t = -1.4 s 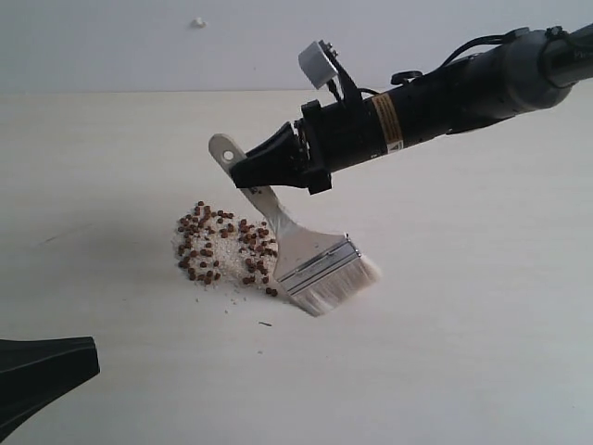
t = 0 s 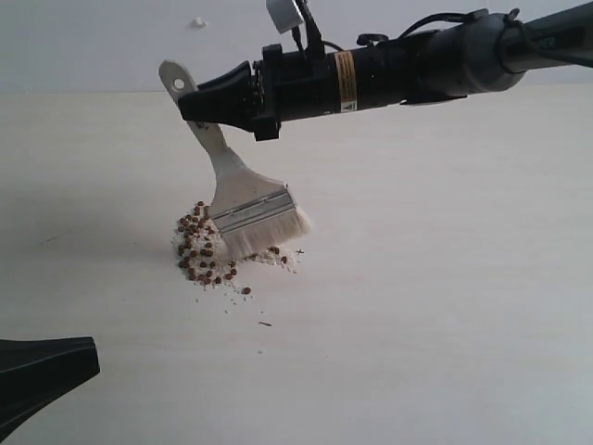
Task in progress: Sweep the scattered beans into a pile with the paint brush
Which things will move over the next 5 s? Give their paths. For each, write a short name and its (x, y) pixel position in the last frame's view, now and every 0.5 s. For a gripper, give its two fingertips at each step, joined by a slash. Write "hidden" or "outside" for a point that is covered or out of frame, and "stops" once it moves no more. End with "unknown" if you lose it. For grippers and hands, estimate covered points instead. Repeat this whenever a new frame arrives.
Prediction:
paint brush: (238, 184) (228, 206) (218, 229) (210, 237) (205, 219) (200, 204) (196, 197) (191, 190) (204, 183) (224, 178) (222, 176)
robot's left gripper: (99, 355)/(99, 355) (99, 355)/(99, 355) (99, 355)/(99, 355) (99, 355)/(99, 355) (99, 355)/(99, 355) (99, 355)/(99, 355) (99, 355)/(99, 355) (99, 355)/(99, 355) (75, 268)/(75, 268) outside outside
robot's right gripper: (181, 106)/(184, 101) (143, 147)/(145, 141) (148, 197)/(149, 192) (143, 180)/(144, 173) (138, 162)/(140, 155) (128, 148)/(130, 141) (131, 148)/(133, 142) (122, 120)/(125, 114) (118, 112)/(120, 105) (151, 106)/(153, 100) (150, 105)/(152, 98)

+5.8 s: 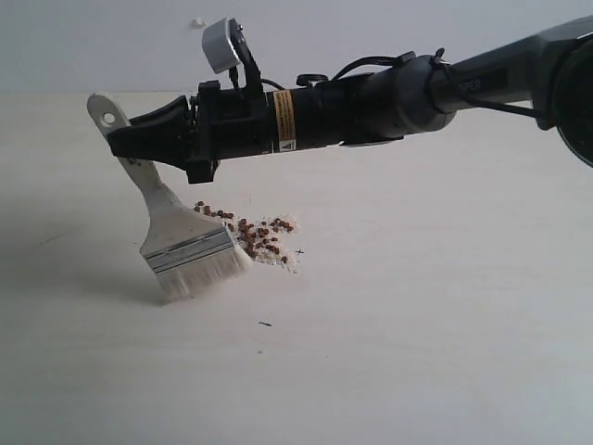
paint brush: (175, 220) (179, 204) (174, 199) (186, 215) (199, 213) (214, 183) (276, 168) (309, 183) (295, 187) (296, 182) (313, 197)
robot's right gripper: (112, 141)/(115, 136) (129, 126)/(134, 121) (106, 92)/(110, 87) (125, 169)/(128, 164) (134, 139)/(138, 133) (127, 114)/(131, 108) (240, 86)/(241, 81) (256, 124)/(257, 120) (242, 110)/(244, 107) (243, 89)/(245, 86) (254, 127)/(256, 124)

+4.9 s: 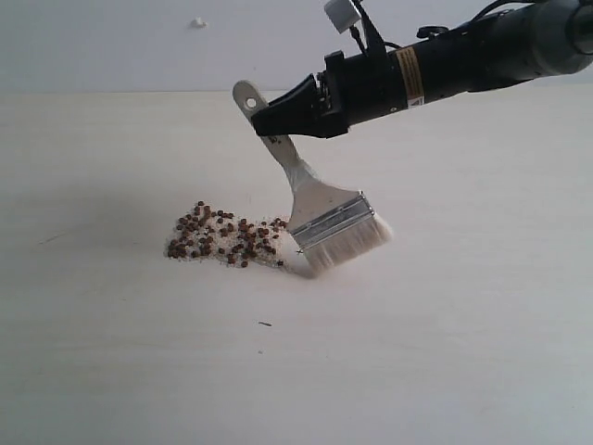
paint brush: (316, 197) (302, 197) (292, 184) (283, 143) (305, 131) (304, 139) (303, 147) (310, 133) (312, 138) (310, 144) (308, 149)
robot's right gripper: (255, 124)/(257, 121) (250, 116)/(252, 114) (248, 102)/(251, 101) (247, 59)/(250, 57) (277, 50)/(283, 49) (269, 74)/(274, 73) (268, 67)/(273, 66) (278, 53)/(283, 52) (283, 59)/(289, 58) (271, 63)/(276, 62) (274, 65)/(280, 63)

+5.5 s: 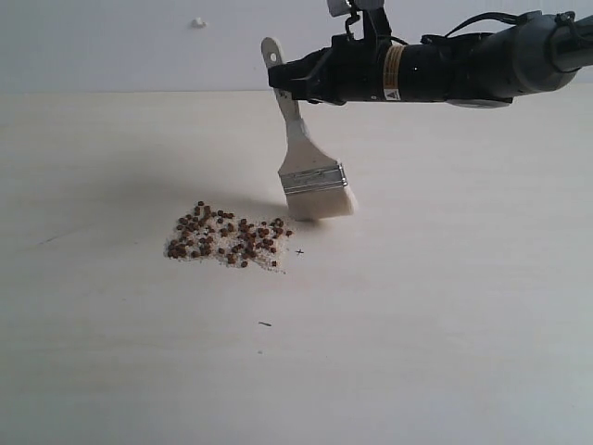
paint brush: (306, 154) (302, 153) (299, 153) (292, 152) (293, 143) (323, 160) (354, 178) (372, 184) (372, 176) (374, 199) (377, 243)
robot's right gripper: (270, 76)/(276, 74) (261, 74)/(266, 73) (269, 67)/(274, 65) (256, 71)/(260, 69) (257, 60)/(262, 58) (303, 45)/(308, 44) (349, 62)/(354, 61) (357, 87)/(362, 85) (365, 64)/(372, 66) (352, 114)/(357, 118) (358, 157)/(364, 160)

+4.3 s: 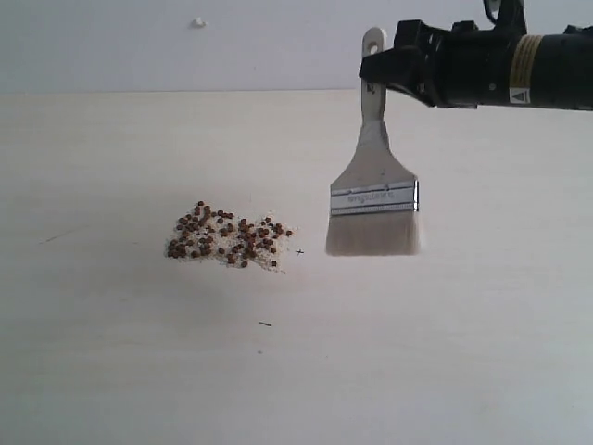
paint brush: (373, 172) (375, 239) (379, 248) (379, 256) (378, 263) stops
robot's right gripper: (361, 70)/(366, 75) (356, 149)/(361, 153) (359, 160)/(366, 165) (358, 154)/(385, 170) (451, 137)/(451, 137) (462, 164)/(462, 164) (467, 161)/(467, 161) (587, 108)/(587, 108) outside outside outside

